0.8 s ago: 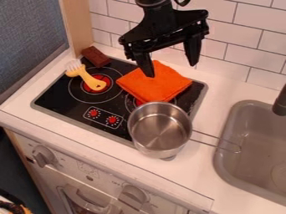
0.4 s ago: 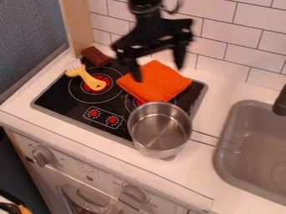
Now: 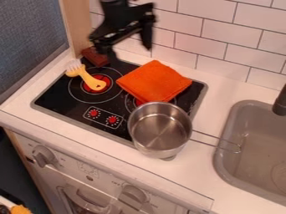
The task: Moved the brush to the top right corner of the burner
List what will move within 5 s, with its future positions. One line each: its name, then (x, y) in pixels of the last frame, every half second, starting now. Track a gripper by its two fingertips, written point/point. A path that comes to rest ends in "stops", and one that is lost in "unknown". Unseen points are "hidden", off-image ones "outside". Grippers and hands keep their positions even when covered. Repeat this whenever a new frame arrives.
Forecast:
yellow brush with white bristles: (85, 76) (84, 76) (84, 76) (84, 76) (83, 76) (86, 73) (108, 52) (178, 51) (223, 79) (220, 89) (218, 96)
black robot gripper: (114, 64)/(148, 49) (102, 70)/(131, 57) (89, 77)/(113, 65) (77, 84)/(95, 73) (75, 85)/(90, 77) (79, 83)/(91, 75) (101, 64)/(114, 55) (170, 62)/(185, 55) (214, 88)/(231, 83) (211, 99)/(229, 95) (207, 106)/(233, 101)

